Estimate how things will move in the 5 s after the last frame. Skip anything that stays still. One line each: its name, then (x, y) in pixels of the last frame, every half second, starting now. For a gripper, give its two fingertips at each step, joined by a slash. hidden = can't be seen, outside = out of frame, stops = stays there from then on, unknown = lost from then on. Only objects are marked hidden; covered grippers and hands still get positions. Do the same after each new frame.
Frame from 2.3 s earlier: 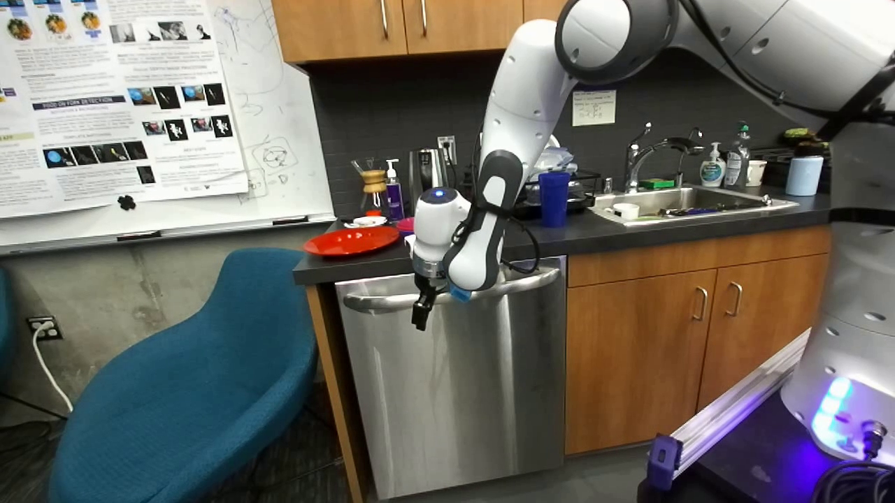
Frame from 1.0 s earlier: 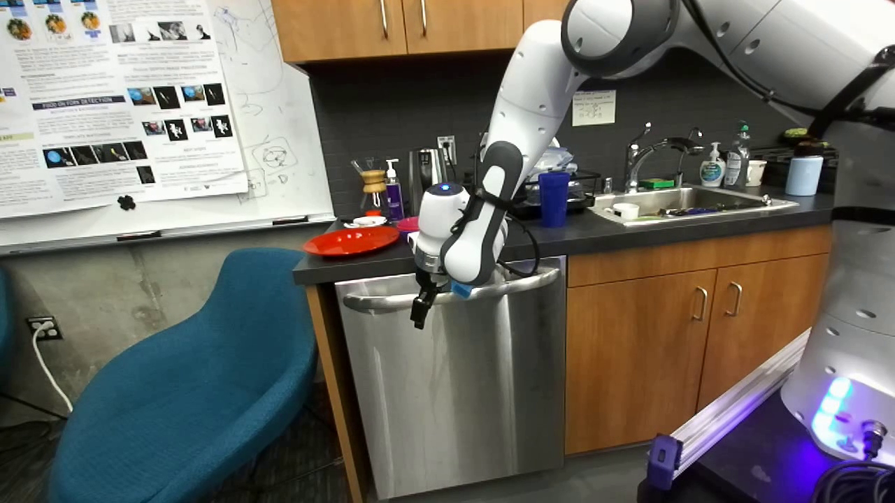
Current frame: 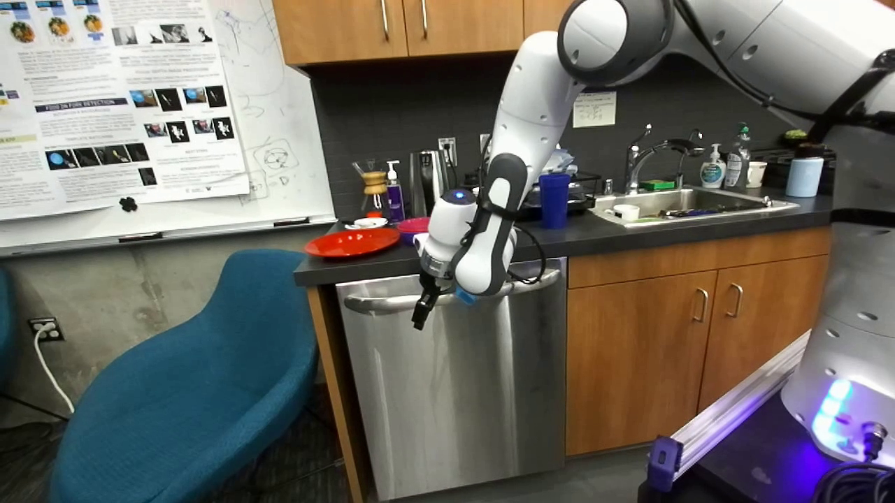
gripper: (430, 304)/(418, 327) (437, 302)/(424, 325) (444, 301)/(430, 323) (443, 301)/(429, 322) (450, 298)/(439, 325) stops

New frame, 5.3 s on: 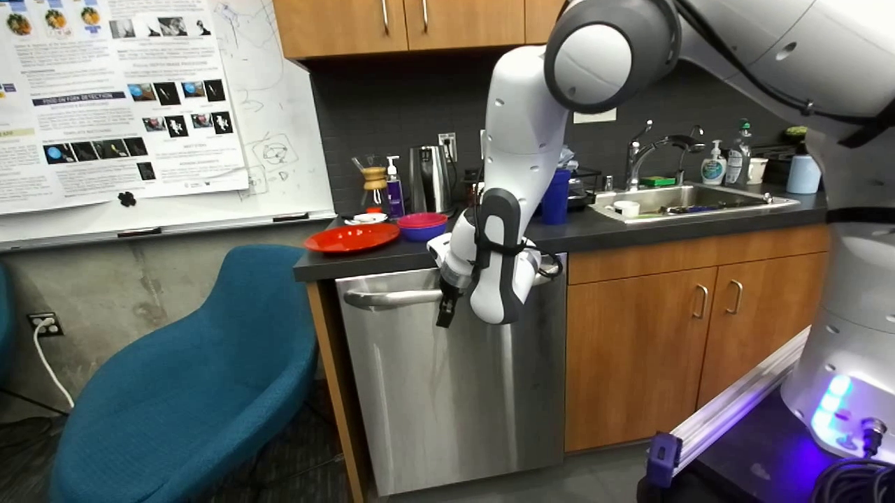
gripper: (445, 297)/(440, 327) (447, 298)/(442, 327) (450, 298)/(443, 326) (449, 298)/(442, 326) (445, 298)/(444, 329) (446, 298)/(450, 330) (446, 298)/(450, 330) (445, 299)/(446, 330) (448, 299)/(449, 329) (477, 291)/(484, 321) (508, 297)/(523, 324)

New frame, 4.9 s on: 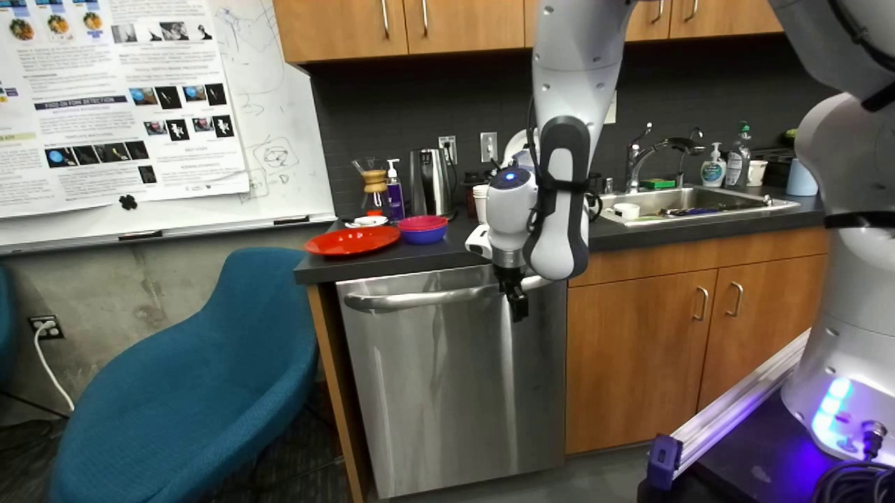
gripper: (503, 293)/(516, 320) (518, 298)/(539, 323) (515, 301)/(537, 327) (518, 305)/(540, 333) (518, 305)/(540, 333) (518, 305)/(540, 333) (516, 304)/(538, 332) (474, 278)/(493, 306) (436, 272)/(450, 301) (430, 268)/(438, 297) (437, 275)/(443, 304)

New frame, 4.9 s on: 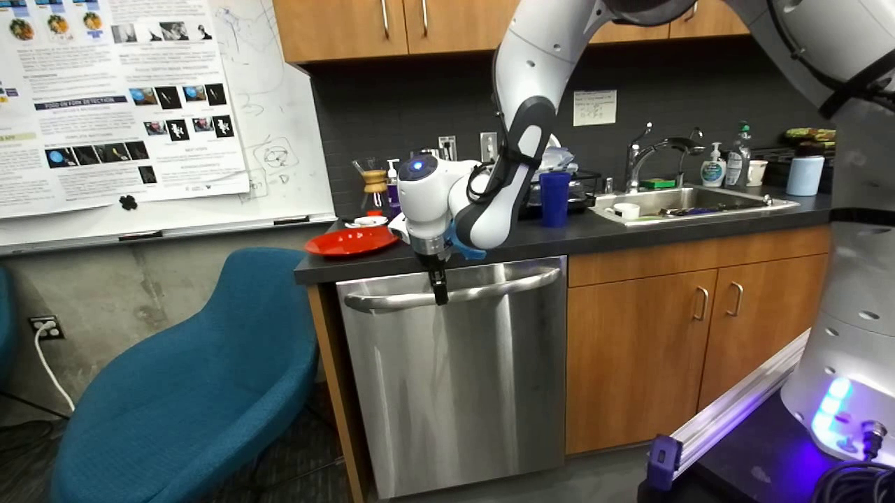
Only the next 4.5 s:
gripper: (436, 274)/(441, 302) (442, 286)/(447, 315) (441, 288)/(445, 316) (444, 282)/(447, 309) (448, 291)/(450, 319) (450, 303)/(451, 330) stops

